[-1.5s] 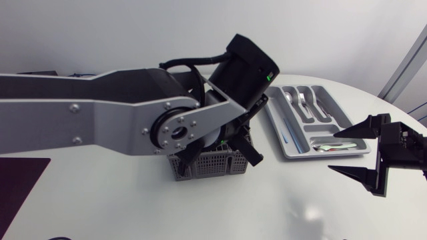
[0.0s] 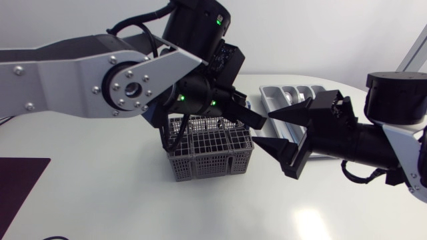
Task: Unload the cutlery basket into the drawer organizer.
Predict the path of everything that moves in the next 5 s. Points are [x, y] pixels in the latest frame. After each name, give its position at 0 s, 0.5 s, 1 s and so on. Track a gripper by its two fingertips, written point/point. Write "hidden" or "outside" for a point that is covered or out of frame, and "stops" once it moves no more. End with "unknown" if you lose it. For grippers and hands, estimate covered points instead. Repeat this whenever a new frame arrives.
small metal spoon: [254, 125] [255, 125] [256, 125] [256, 126] [255, 128] [266, 137] [298, 151] [333, 139] [337, 148] [334, 145] [332, 146]
robot's left gripper: [243, 111]/[244, 112] [245, 112]/[246, 113] [245, 112]/[246, 113] [244, 113]/[245, 114] [244, 114]/[245, 115] [223, 95]/[250, 108] [176, 70]/[207, 87] [173, 131]/[192, 159] [175, 142]/[192, 171] [174, 148]/[190, 177] [168, 146]/[185, 173]
robot's right gripper: [251, 139]/[269, 115] [245, 130]/[260, 112] [246, 125]/[253, 117] [244, 125]/[247, 121] [245, 125]/[246, 123] [244, 133]/[245, 132] [291, 153]/[291, 152] [325, 142]/[325, 141] [330, 150]/[330, 149] [331, 143]/[329, 124] [317, 151]/[314, 121]

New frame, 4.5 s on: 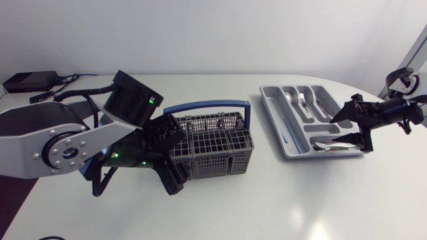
gray cutlery basket with blue handle: [209, 141] [207, 140] [204, 138] [202, 136] [200, 133] stops
robot's left gripper: [174, 148]/[190, 177] [168, 146]/[185, 173] [165, 141]/[181, 167] [165, 140]/[181, 166] [164, 139]/[180, 165] [163, 136]/[179, 162] [137, 113]/[160, 139] [103, 109]/[131, 123] [91, 114]/[121, 126] [77, 118]/[109, 125] [64, 125]/[99, 132]
robot's right gripper: [331, 143]/[329, 124] [317, 151]/[314, 121] [264, 163]/[263, 133] [241, 154]/[245, 129] [239, 144]/[244, 121] [244, 146]/[250, 120] [265, 133]/[276, 105] [291, 126]/[314, 101] [322, 123]/[356, 102] [344, 128]/[388, 109] [348, 136]/[396, 123]

